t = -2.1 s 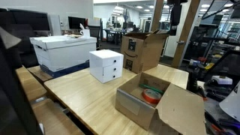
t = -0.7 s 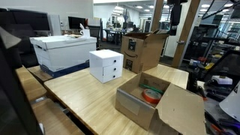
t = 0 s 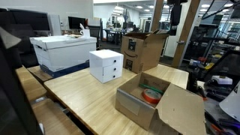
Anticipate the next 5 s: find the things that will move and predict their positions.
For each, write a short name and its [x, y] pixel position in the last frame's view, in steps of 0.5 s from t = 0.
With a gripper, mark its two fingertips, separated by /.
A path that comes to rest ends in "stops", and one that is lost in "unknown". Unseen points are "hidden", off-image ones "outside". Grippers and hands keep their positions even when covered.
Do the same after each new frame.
gripper: [172, 32]/[172, 36] [172, 32]/[172, 36] [172, 32]/[173, 36] [172, 33]/[173, 37] [173, 40]/[169, 45] [174, 49]/[168, 55] [175, 55]/[168, 62] [176, 66]/[171, 75] [175, 67]/[170, 76] [175, 71]/[170, 80] [172, 89]/[168, 104]

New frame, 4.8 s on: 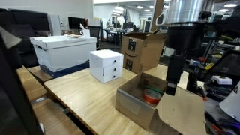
open cardboard box with torn flap: [155, 103] [155, 103] [152, 102] [150, 101] [149, 100] [149, 100] [149, 101] [146, 103] [140, 101] [134, 100] [124, 92]
gripper: [174, 80]/[170, 93] [164, 97]/[159, 115] [154, 106]/[145, 125] [142, 102]/[129, 120] [136, 88]/[123, 103] [137, 91]/[124, 105] [135, 101]/[125, 111] [130, 111]/[128, 113] [123, 108]/[120, 109] [115, 99]/[112, 99] [108, 85]/[106, 84]

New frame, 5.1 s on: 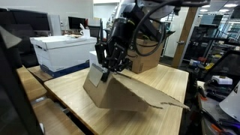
open cardboard box with torn flap: [122, 90] [123, 83] [129, 79] [134, 76] [136, 68] [128, 54] [117, 37] [119, 31] [115, 26] [112, 24] [115, 28]
orange tape roll: hidden hidden hidden hidden hidden hidden hidden hidden hidden [112, 55] [139, 77]
gripper: [107, 83]/[105, 82] [104, 69]/[102, 67] [109, 63]/[107, 61] [115, 59]/[114, 56] [118, 52]/[116, 49] [112, 31]/[111, 28] outside [112, 2]/outside outside outside outside

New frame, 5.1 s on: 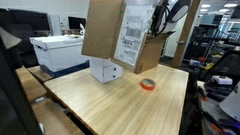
open cardboard box with torn flap: [117, 30] [118, 32] [119, 35] [121, 45] [122, 61] [127, 74] [145, 77] [163, 81] [171, 111] stops
gripper: outside [110, 0]/outside outside [102, 20]/[100, 14] [123, 62]/[122, 61] [137, 74]/[137, 75] [159, 76]/[160, 78] [169, 80]/[168, 85] [171, 79]/[166, 91] [170, 78]/[161, 95] [155, 80]/[141, 91]

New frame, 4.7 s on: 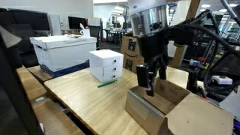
open cardboard box with torn flap: [171, 111] [171, 111] [171, 111] [171, 111] [168, 112] [166, 113] stops
gripper: [163, 80]/[151, 94] [152, 79]/[138, 90] [149, 84]/[139, 92] [148, 95]/[144, 98] [148, 111]/[147, 112] [146, 114]/[145, 114] [125, 96]/[124, 97] [112, 96]/[111, 96] [102, 94]/[97, 96] [101, 91]/[93, 96] [103, 90]/[91, 96]

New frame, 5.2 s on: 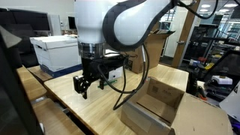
small white drawer unit: [106, 66] [106, 66] [106, 66] [106, 66] [106, 66] [106, 66] [107, 66] [109, 65] [112, 64] stops
gripper: [101, 89]/[86, 97] [95, 91]/[80, 101] [89, 86]/[77, 95] [86, 82]/[77, 91] [86, 79]/[79, 89] [86, 75]/[83, 85] [91, 69]/[89, 79] [94, 68]/[92, 78] [99, 67]/[98, 76] [100, 71]/[98, 80] [98, 79]/[97, 88]

